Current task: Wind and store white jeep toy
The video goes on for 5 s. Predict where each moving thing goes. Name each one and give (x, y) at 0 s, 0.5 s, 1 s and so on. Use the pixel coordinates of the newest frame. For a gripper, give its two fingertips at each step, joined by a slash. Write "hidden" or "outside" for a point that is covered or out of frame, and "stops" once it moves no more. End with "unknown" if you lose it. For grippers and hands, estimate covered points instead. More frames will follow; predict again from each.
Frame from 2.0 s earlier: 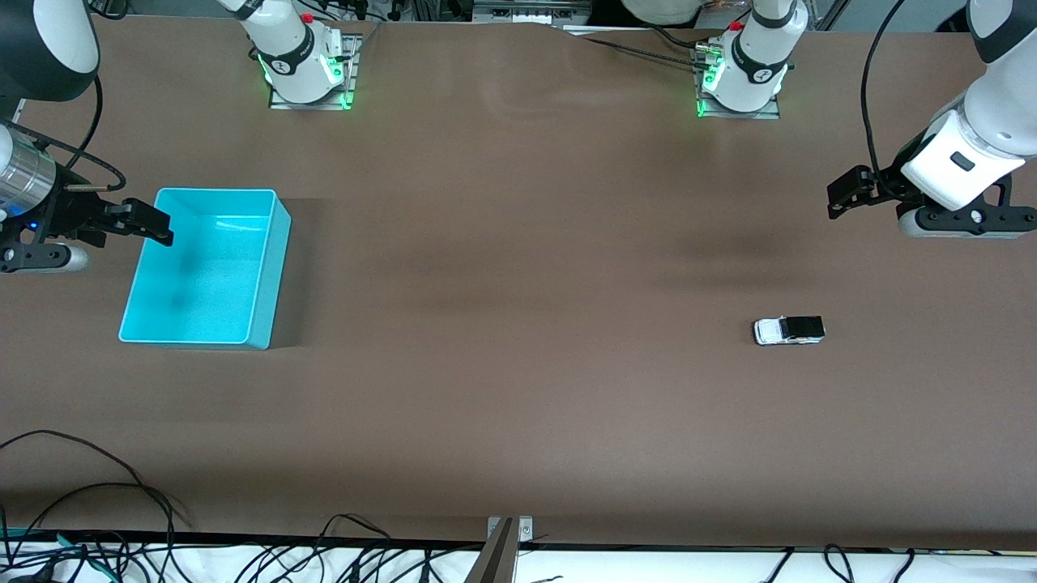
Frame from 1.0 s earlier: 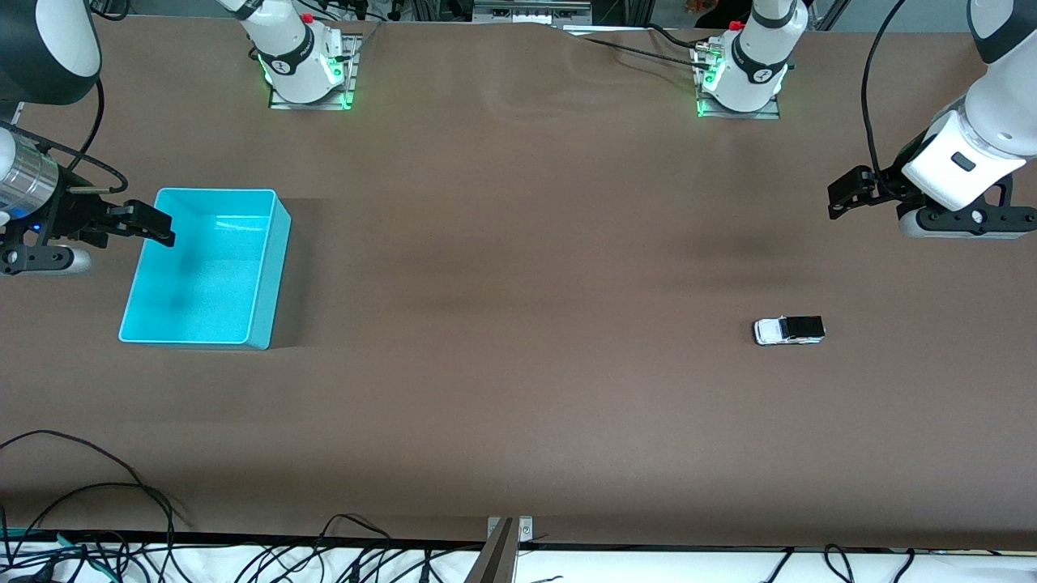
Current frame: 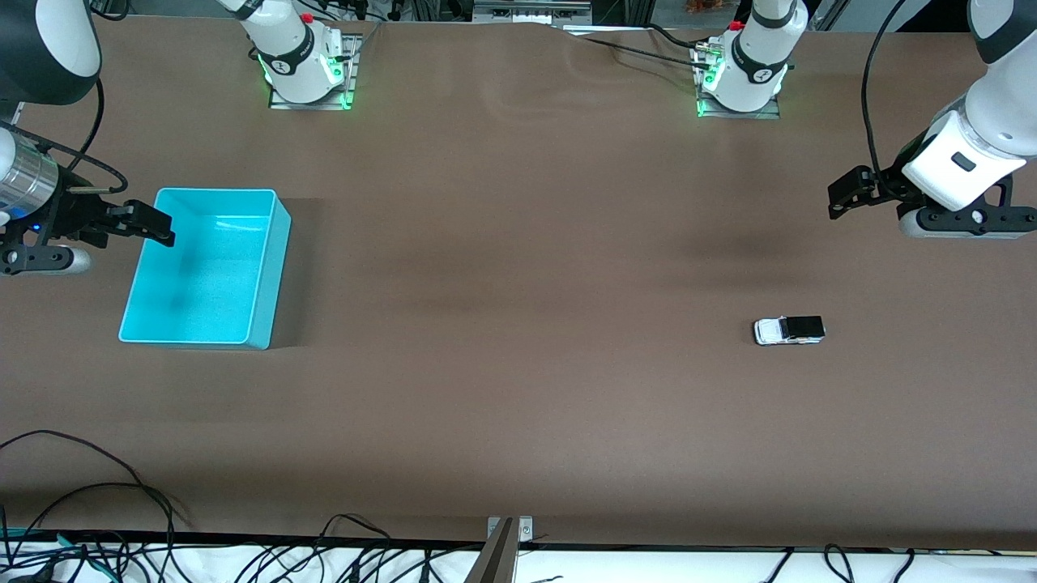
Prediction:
right gripper: (830, 194)/(831, 215) (830, 194)/(831, 215) (830, 194)/(831, 215) (830, 194)/(831, 215) (830, 195)/(831, 216) (831, 198)/(831, 219) (838, 208)/(838, 228) (834, 237)/(841, 264) (816, 280)/(833, 318) (800, 307)/(814, 344) (791, 314)/(799, 348)

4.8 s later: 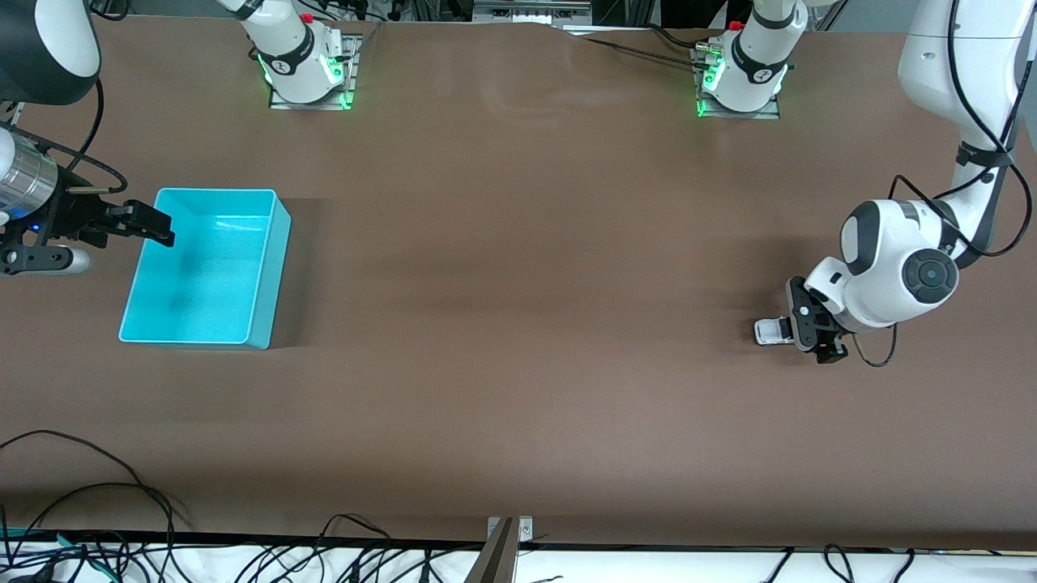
white jeep toy: (789, 330) (789, 330) (789, 330) (794, 329) (823, 328) (872, 322) (901, 317) (912, 315) (904, 314) (857, 317) (763, 321)
right gripper: (792, 313)/(802, 348) (789, 316)/(796, 347) (789, 317)/(794, 344) (795, 316)/(800, 343) (825, 315)/(831, 342) (875, 309)/(882, 337) (906, 304)/(911, 331) (916, 302)/(921, 329) (916, 287)/(922, 330) (905, 280)/(914, 328) (869, 280)/(890, 323)

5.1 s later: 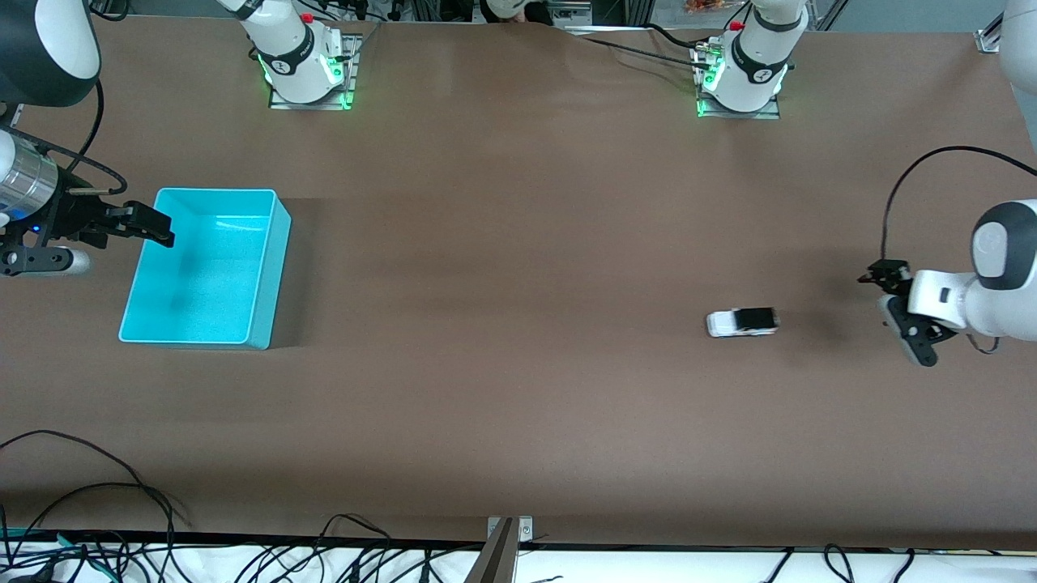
white jeep toy: (742, 322) (601, 332) (448, 343) (296, 359) (178, 380) (105, 394) (82, 398) stops
left gripper: (172, 243)/(169, 223) (172, 243)/(169, 223) (172, 243)/(169, 223) (172, 243)/(169, 223) (173, 245)/(170, 224) (142, 270)/(137, 248) (83, 318)/(75, 294) (52, 357)/(46, 333) (42, 395)/(40, 369) (43, 408)/(48, 381) (51, 418)/(63, 383)
right gripper: (860, 280)/(885, 322) (827, 269)/(852, 303) (818, 259)/(839, 285) (823, 254)/(839, 275) (823, 254)/(839, 275) (822, 254)/(838, 275) (792, 249)/(804, 269) (771, 236)/(777, 256) (798, 218)/(800, 238) (810, 198)/(812, 219) (813, 185)/(815, 206)

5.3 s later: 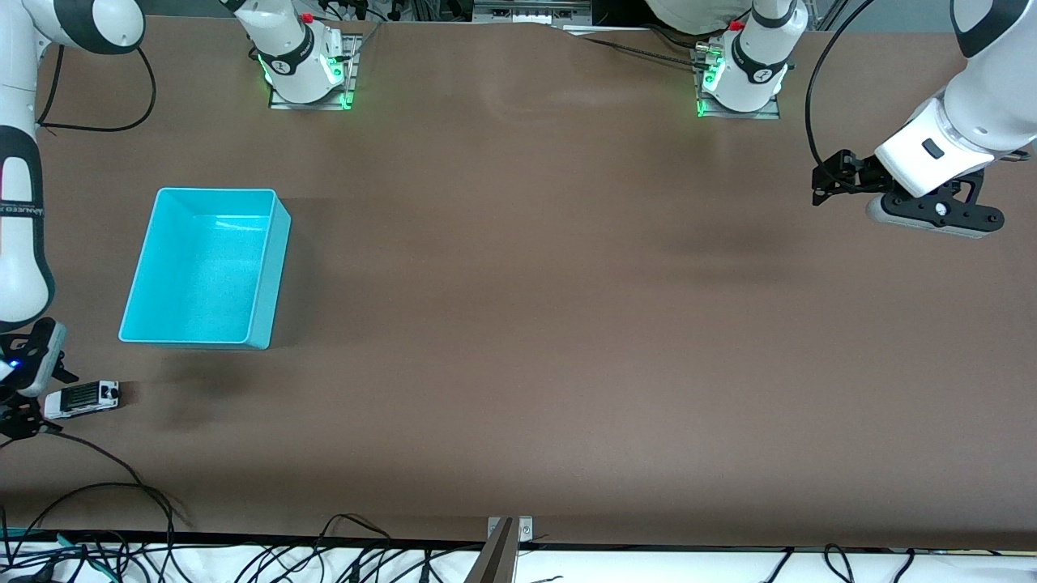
white jeep toy: (81, 398) (81, 398) (81, 398) (79, 399) (74, 402) (73, 402) (73, 402) (72, 400) (71, 397) (2, 356) hidden
left gripper: (60, 428)/(75, 381) (78, 422)/(82, 379) (93, 419)/(94, 379) (99, 417)/(98, 381) (80, 417)/(77, 387) (72, 416)/(69, 389) (71, 416)/(68, 389) (72, 414)/(68, 386) (73, 411)/(68, 382) outside outside
right gripper: (813, 183)/(815, 204) (818, 183)/(820, 204) (822, 181)/(824, 202) (820, 180)/(821, 201) (826, 181)/(825, 202) (826, 182)/(825, 203) (826, 184)/(825, 205) (828, 185)/(826, 205) (830, 185)/(828, 204) stops

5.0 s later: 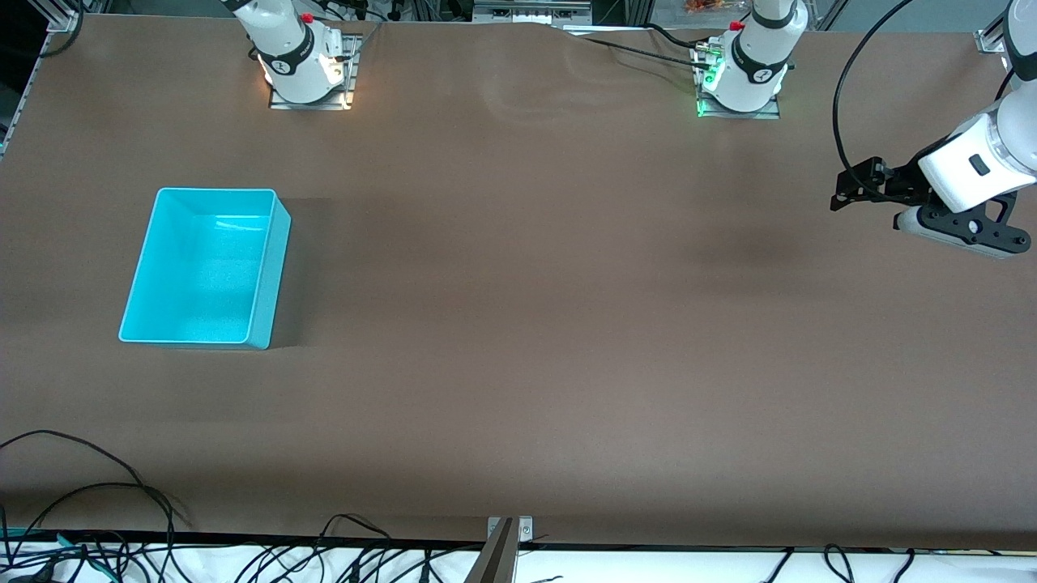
white jeep toy: hidden (47, 222) (123, 215) (172, 215) (204, 228) (217, 240) stops
left gripper: outside (34, 236)/(43, 204) (112, 228)/(121, 198) (166, 228)/(175, 200) (198, 241)/(208, 215) (208, 253)/(219, 224) (195, 260)/(213, 221) (137, 261)/(177, 219) (134, 234)/(154, 205) (169, 225)/(167, 203) (180, 230)/(176, 207)

